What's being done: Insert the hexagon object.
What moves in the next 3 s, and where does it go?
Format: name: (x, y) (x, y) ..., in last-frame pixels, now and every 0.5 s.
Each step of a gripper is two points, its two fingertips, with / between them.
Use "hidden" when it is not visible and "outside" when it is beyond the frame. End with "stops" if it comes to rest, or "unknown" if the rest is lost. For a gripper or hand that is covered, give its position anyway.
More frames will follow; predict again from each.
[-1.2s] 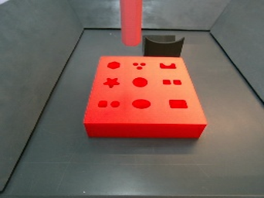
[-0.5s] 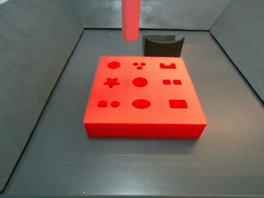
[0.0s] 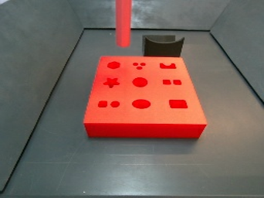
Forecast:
red hexagonal peg: (123, 12) (120, 19) (117, 26) (111, 29) (109, 33) (112, 38) (113, 43)
gripper: outside outside (123, 11)/(107, 14) (116, 14)/(101, 18) (115, 19)/(100, 23) (118, 24)/(104, 27) (119, 32)/(104, 36)

